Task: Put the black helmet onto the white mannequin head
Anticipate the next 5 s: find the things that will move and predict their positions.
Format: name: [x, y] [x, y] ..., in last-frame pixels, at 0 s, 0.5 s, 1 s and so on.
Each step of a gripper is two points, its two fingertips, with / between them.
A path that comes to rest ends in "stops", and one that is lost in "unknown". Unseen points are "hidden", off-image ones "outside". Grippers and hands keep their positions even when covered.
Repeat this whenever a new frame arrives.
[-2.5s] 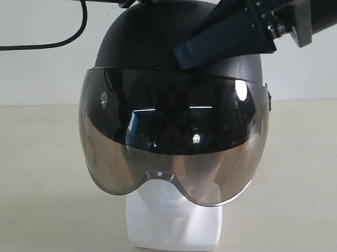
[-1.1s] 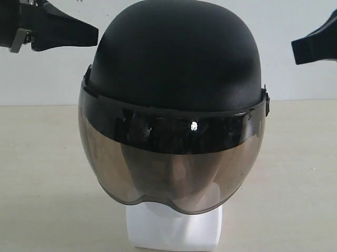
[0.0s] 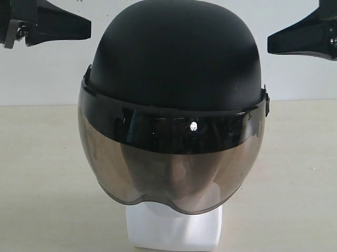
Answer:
black helmet with tinted visor: [174, 106] [178, 105] [182, 104] [181, 104] [176, 104] stops
left gripper: [91, 29]/[90, 31] [104, 39]/[103, 41] [103, 59]/[102, 61] [92, 71]/[91, 72] [81, 68]/[79, 69] outside outside outside outside outside outside
right gripper: [268, 44]/[269, 46] [264, 49]/[265, 51] [263, 51]/[264, 52] [264, 51]/[265, 52] [263, 50]/[264, 52] outside outside outside outside outside outside

